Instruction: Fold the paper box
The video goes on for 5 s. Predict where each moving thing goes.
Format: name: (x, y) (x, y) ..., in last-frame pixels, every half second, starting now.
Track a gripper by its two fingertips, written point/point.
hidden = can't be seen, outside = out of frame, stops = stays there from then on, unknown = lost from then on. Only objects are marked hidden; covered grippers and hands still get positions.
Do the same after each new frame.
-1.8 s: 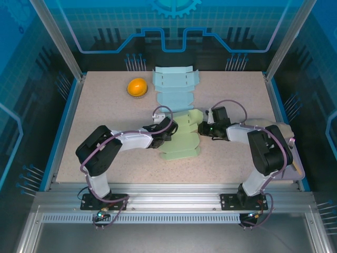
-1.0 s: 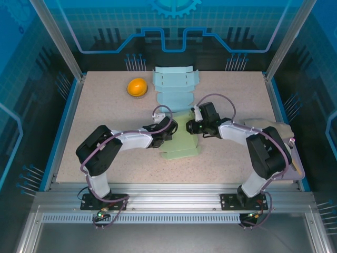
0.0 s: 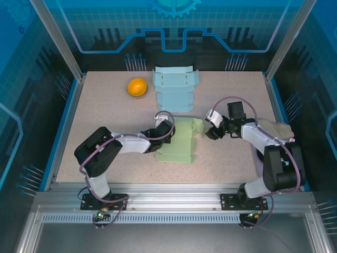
green paper box: (177, 140) (177, 140) (177, 140) (177, 141) (177, 141) (176, 140) (175, 139) (174, 138) (173, 137) stops
robot's left gripper: (162, 131)/(163, 131) (162, 131)/(163, 132) (163, 131)/(163, 132) (162, 132)/(163, 132) (162, 132)/(163, 132) (162, 132)/(163, 132) (161, 132)/(162, 132) (161, 132)/(162, 132) (160, 127)/(161, 127) (155, 127)/(156, 127) (155, 127)/(156, 127)
robot's right gripper: (206, 132)/(211, 124) (200, 132)/(204, 123) (207, 125)/(209, 115) (203, 132)/(204, 122) (198, 132)/(201, 123) (195, 130)/(198, 123) (192, 129)/(196, 122) (190, 131)/(195, 125) (193, 128)/(199, 121) (200, 127)/(206, 117) (189, 132)/(194, 123)

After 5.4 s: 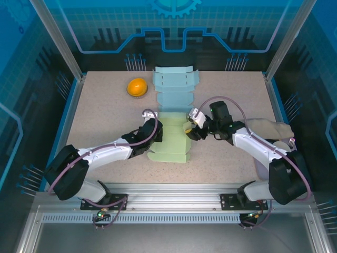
green paper box: (171, 137) (170, 137) (170, 138) (171, 139) (172, 138) (174, 135) (176, 133) (176, 134) (174, 135) stops
robot's left gripper: (155, 127)/(156, 127) (155, 129)/(156, 129) (156, 130)/(157, 130) (156, 132)/(157, 132) (154, 134)/(155, 133) (154, 134)/(155, 134) (157, 130)/(158, 130) (156, 132)/(157, 132) (153, 134)/(154, 134) stops
robot's right gripper: (186, 132)/(191, 123) (183, 129)/(188, 121) (182, 123)/(187, 117) (183, 122)/(187, 118) (184, 124)/(189, 120) (181, 124)/(187, 121) (187, 116)/(192, 115) (187, 118)/(194, 117) (182, 121)/(190, 119) (180, 121)/(188, 119) (179, 124)/(187, 122)

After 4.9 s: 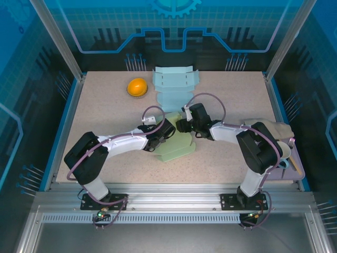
robot's left gripper: (152, 136)/(153, 135) (155, 134)/(155, 134) (156, 134)/(157, 134) (150, 135)/(151, 135) (153, 135)/(154, 135) (157, 133)/(157, 133) (157, 133)/(157, 133) (158, 133)/(164, 134) (158, 131)/(168, 133) (149, 122)/(159, 122) (153, 124)/(160, 122)
robot's right gripper: (178, 124)/(187, 121) (184, 121)/(188, 120) (185, 123)/(193, 121) (181, 118)/(191, 114) (183, 113)/(192, 112) (183, 118)/(190, 117) (186, 120)/(191, 120) stops

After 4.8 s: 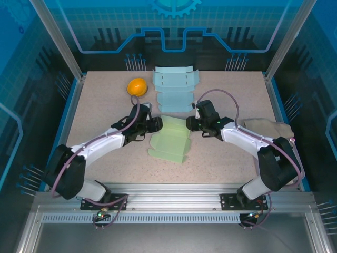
green paper box: (171, 139) (171, 139) (170, 138) (170, 138) (170, 138) (171, 137) (171, 137) (171, 137) (171, 137) (170, 131) (163, 119)
robot's left gripper: (152, 124)/(160, 122) (154, 121)/(161, 120) (159, 119)/(161, 118) (151, 121)/(157, 119) (138, 153)/(147, 149) (148, 152)/(156, 148) (144, 152)/(152, 148) (143, 151)/(151, 148) (148, 145)/(151, 144) (149, 144)/(150, 144) (141, 120)/(141, 120)
robot's right gripper: (189, 122)/(193, 122) (188, 122)/(192, 122) (188, 123)/(193, 122) (189, 122)/(194, 122) (189, 122)/(194, 121) (189, 122)/(194, 122) (189, 122)/(194, 122) (189, 122)/(194, 122) (189, 122)/(195, 122) (189, 123)/(197, 122) (207, 107)/(220, 108)

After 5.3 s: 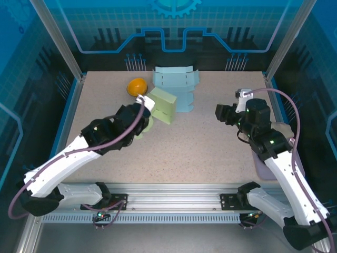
green paper box: (156, 110) (160, 131) (154, 143) (161, 141) (166, 139) stops
robot's left gripper: (136, 110)/(136, 110) (151, 123)/(151, 123) (165, 133)/(165, 134) (182, 131)/(181, 136) (164, 119)/(169, 127) (115, 126)/(125, 121) (123, 119)/(132, 110) (140, 121)/(150, 112) (147, 132)/(157, 123) (151, 137)/(160, 130) (151, 137)/(159, 131)
robot's right gripper: (219, 106)/(233, 105) (225, 112)/(239, 111) (227, 114)/(242, 114) (227, 118)/(242, 118) (224, 122)/(238, 120) (179, 125)/(188, 115) (172, 133)/(175, 125) (170, 130)/(170, 129) (169, 128)/(169, 128) (170, 135)/(171, 132) (169, 136)/(175, 124)

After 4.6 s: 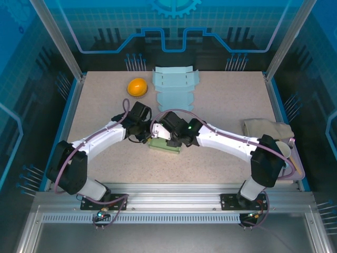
green paper box: (165, 140) (167, 142) (168, 143) (169, 144) (170, 144) (170, 144) (170, 143) (170, 147) stops
robot's left gripper: (152, 137)/(160, 131) (151, 137)/(159, 131) (152, 137)/(159, 131) (154, 133)/(162, 127) (152, 132)/(161, 126) (148, 127)/(161, 122) (151, 123)/(163, 118) (155, 135)/(167, 129) (154, 136)/(166, 129) (152, 131)/(164, 125) (151, 131)/(163, 125)
robot's right gripper: (170, 137)/(171, 133) (173, 131)/(180, 120) (200, 136)/(210, 135) (189, 143)/(199, 141) (196, 137)/(208, 138) (197, 139)/(207, 145) (190, 139)/(199, 147) (182, 138)/(189, 146) (184, 131)/(193, 137) (192, 153)/(199, 148) (185, 151)/(190, 146)

